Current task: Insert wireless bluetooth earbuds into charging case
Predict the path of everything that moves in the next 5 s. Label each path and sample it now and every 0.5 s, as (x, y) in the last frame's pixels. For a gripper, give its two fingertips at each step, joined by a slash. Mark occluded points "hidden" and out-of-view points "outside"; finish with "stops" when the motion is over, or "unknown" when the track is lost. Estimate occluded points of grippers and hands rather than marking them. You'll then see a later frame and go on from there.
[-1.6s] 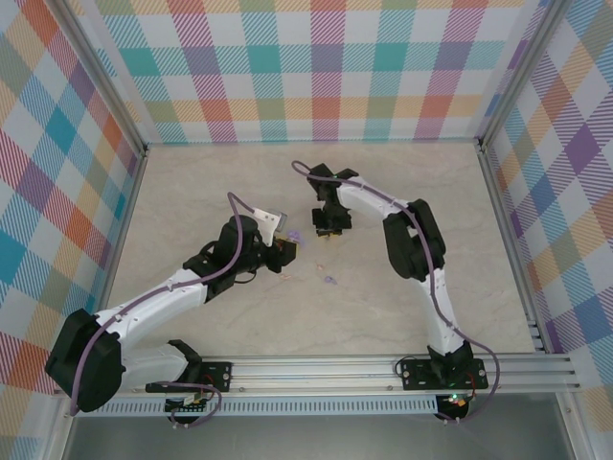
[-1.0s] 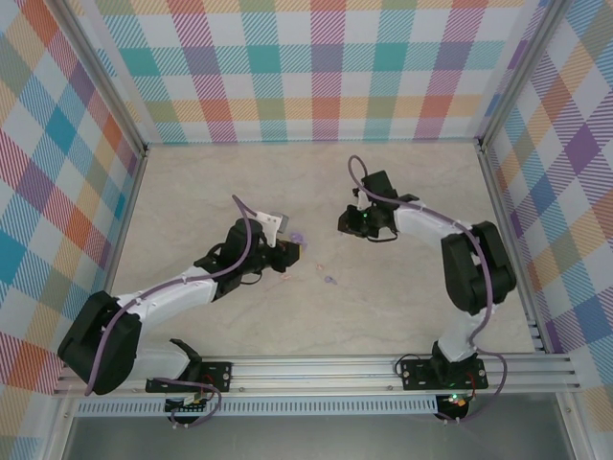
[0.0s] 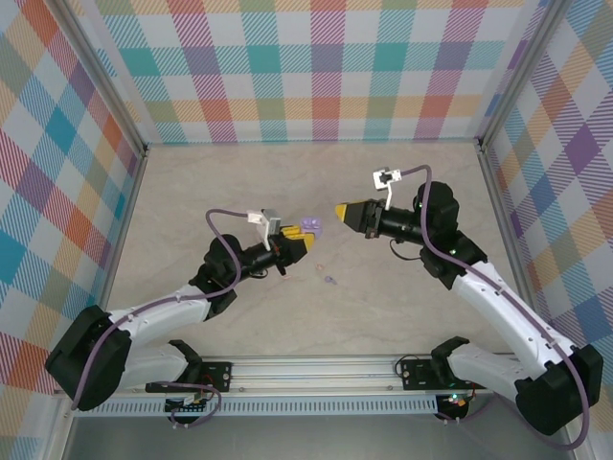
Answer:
purple earbud: (337, 213) (330, 215) (324, 218) (319, 219) (317, 218) (315, 218) (314, 217) (316, 218) stops
robot's right gripper: (339, 204)/(342, 203) (327, 210)/(330, 208) (324, 210)/(327, 209) (322, 210)/(326, 209) (321, 211)/(324, 209) (320, 210)/(324, 208) (321, 210)/(324, 208) (322, 211)/(325, 210) (322, 213)/(325, 212) (320, 214)/(323, 212) (318, 217)/(323, 215)

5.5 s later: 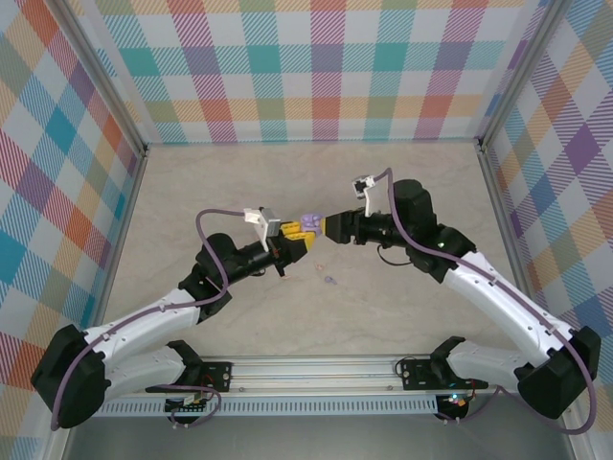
purple charging case: (310, 225) (303, 228) (299, 228) (297, 228) (296, 227) (295, 226) (295, 226) (295, 226) (295, 226) (295, 226) (298, 230)
purple earbud: (315, 222) (308, 225) (304, 225) (302, 225) (301, 224) (300, 224) (300, 224) (300, 224) (300, 224) (300, 224) (303, 228)
purple earbud: (329, 280) (329, 280) hidden hidden hidden hidden hidden (347, 271) stops
robot's left gripper: (309, 227)/(312, 231) (300, 230)/(304, 234) (294, 231)/(298, 236) stops
robot's right gripper: (324, 218)/(338, 214) (340, 239)/(356, 238) (328, 274)/(341, 271) (329, 280)/(339, 276) (335, 276)/(339, 274) (344, 269)/(351, 267) (338, 264)/(350, 261) (342, 264)/(352, 262) (341, 264)/(351, 263) (343, 264)/(349, 263) (348, 263)/(355, 263)

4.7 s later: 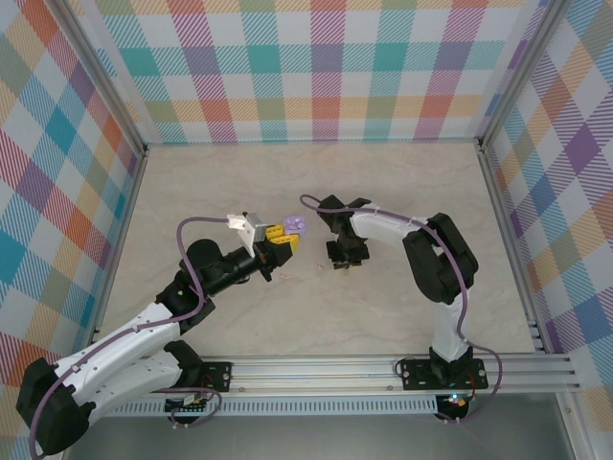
purple charging case: (295, 226) (300, 233) (306, 241) (320, 242) (329, 244) (332, 245) (332, 242) stops
purple earbud: (300, 224) (305, 231) (310, 241) (325, 242) (333, 244) (336, 245) (337, 242) (337, 241) (338, 241) hidden hidden
purple earbud: (346, 270) (351, 266) hidden hidden hidden hidden (336, 237) stops
robot's left gripper: (291, 230)/(295, 234) (297, 235)/(302, 238) (304, 243)/(309, 245) (319, 243)/(322, 247) (327, 244)/(330, 248) (330, 247)/(333, 252) (331, 244)/(334, 248) stops
robot's right gripper: (343, 264)/(349, 263) (350, 259)/(356, 259) (347, 243)/(353, 244) (338, 227)/(344, 226) stops

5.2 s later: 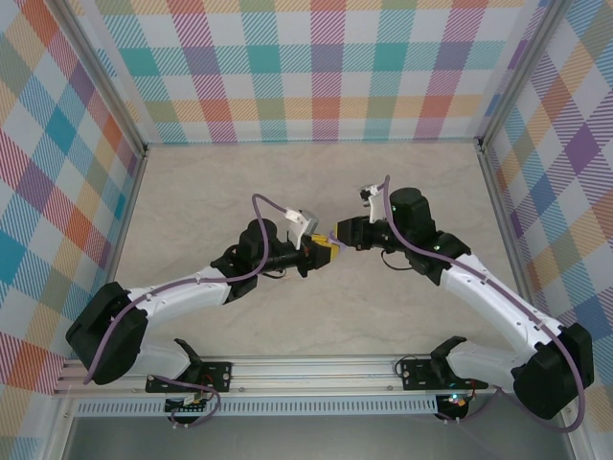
robot's right gripper: (336, 223)/(342, 222) (337, 223)/(342, 222) (336, 224)/(342, 222) (335, 225)/(341, 223) (333, 229)/(339, 227) (330, 231)/(342, 227) (355, 219)/(369, 219) (352, 224)/(357, 224) (345, 222)/(347, 222) (348, 223)/(350, 222) (359, 225)/(364, 225)

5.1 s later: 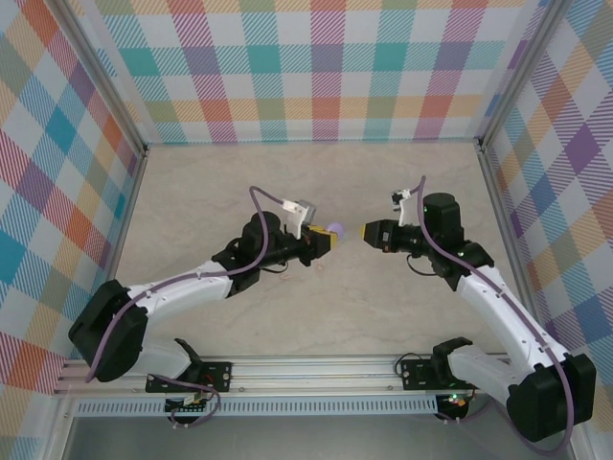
purple charging case: (334, 232) (314, 207) (318, 207) (326, 208) (328, 209) (328, 209) (328, 209) (328, 209) (328, 209) hidden hidden
robot's left gripper: (329, 231)/(333, 233) (310, 208)/(315, 208) (320, 207)/(325, 207) (321, 209)/(329, 209) (301, 207)/(320, 208) (262, 210)/(279, 210) (254, 228)/(271, 228) (258, 236)/(274, 236) (259, 232)/(275, 232) (247, 225)/(257, 223) (257, 232)/(265, 230)
robot's right gripper: (363, 226)/(369, 226) (371, 231)/(377, 231) (371, 232)/(379, 232) (373, 232)/(381, 232) (368, 237)/(378, 238) (364, 241)/(373, 242) (363, 241)/(373, 242) (359, 245)/(369, 246) (334, 251)/(344, 251) (301, 237)/(308, 238) (283, 232)/(290, 235)

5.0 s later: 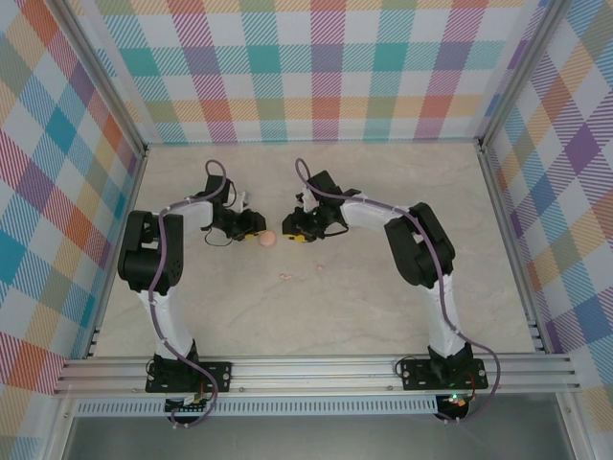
pink charging case: (267, 238) (269, 245) (268, 246) (269, 247) (274, 247) (288, 247) (307, 246) stops
robot's left gripper: (257, 232)/(265, 230) (262, 239)/(269, 235) (259, 242)/(268, 239) (261, 246)/(269, 243) (271, 250)/(279, 247) (286, 249)/(292, 246) (306, 247)/(311, 245) (309, 249)/(317, 247) (295, 248)/(313, 246) (296, 240)/(309, 240) (301, 245)/(312, 245)
robot's right gripper: (284, 232)/(291, 235) (280, 236)/(287, 239) (277, 245)/(283, 247) (278, 247)/(284, 249) (282, 246)/(289, 247) (299, 235)/(306, 237) (325, 238)/(332, 241) (326, 242)/(333, 244) (326, 246)/(333, 248) (322, 248)/(327, 250) (321, 247)/(326, 249)

